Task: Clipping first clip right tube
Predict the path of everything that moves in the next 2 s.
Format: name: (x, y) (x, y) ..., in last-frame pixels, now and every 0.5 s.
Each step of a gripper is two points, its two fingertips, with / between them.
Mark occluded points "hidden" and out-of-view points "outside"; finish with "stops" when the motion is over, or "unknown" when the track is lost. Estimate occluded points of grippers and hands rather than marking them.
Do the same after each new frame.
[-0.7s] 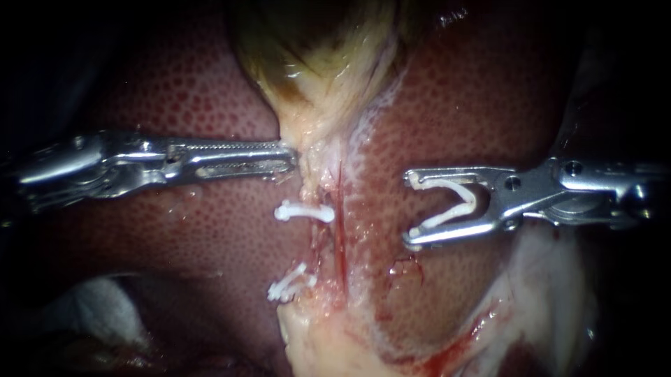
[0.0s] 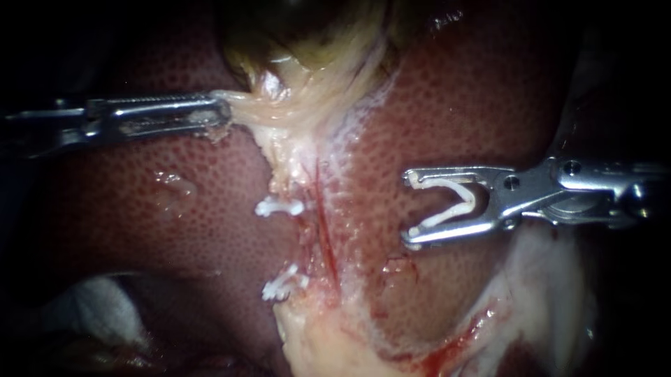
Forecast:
white surgical clip: (443, 203) (411, 220) (376, 240) (341, 263) (329, 275)
left gripper: (230, 102)/(231, 113) (221, 104)/(223, 116) (218, 107)/(221, 119) (219, 111)/(221, 123) (222, 113)/(223, 126)
right gripper: (407, 177)/(406, 241) (375, 193)/(372, 255) (344, 216)/(340, 272) (313, 242)/(308, 290) (304, 256)/(299, 305)

